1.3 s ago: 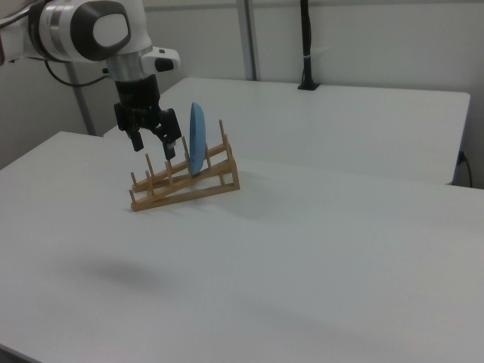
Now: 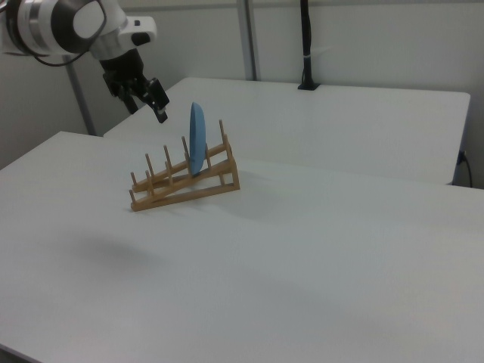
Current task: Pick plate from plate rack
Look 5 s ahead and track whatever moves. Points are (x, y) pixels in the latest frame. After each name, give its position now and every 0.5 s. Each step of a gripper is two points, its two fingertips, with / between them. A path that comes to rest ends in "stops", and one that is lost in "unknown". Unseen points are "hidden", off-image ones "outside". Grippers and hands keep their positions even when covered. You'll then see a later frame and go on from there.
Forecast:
blue plate: (197, 139) (197, 139) (197, 139) (197, 139) (197, 139) (197, 139) (194, 121) (191, 103) (186, 102) (178, 132) (166, 190)
black robot gripper: (134, 113)/(163, 122) (157, 113)/(179, 118) (175, 114)/(193, 114) (185, 116)/(200, 112) (189, 118)/(200, 114) (193, 119)/(200, 115) (191, 106)/(198, 104) (190, 94)/(196, 92) (193, 97)/(199, 96) (197, 130)/(201, 128) (193, 184)/(198, 183)

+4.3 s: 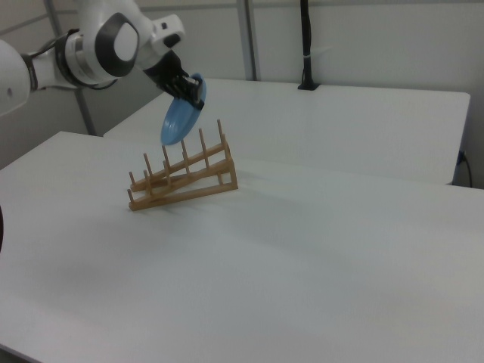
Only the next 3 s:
blue plate: (183, 110) (171, 167) (159, 224) (148, 274) stops
black robot gripper: (198, 108)/(203, 106) (195, 162)/(199, 161) (191, 217)/(196, 217) (187, 259)/(193, 260) (175, 221)/(190, 224) (162, 183)/(188, 188) (151, 147)/(185, 155)

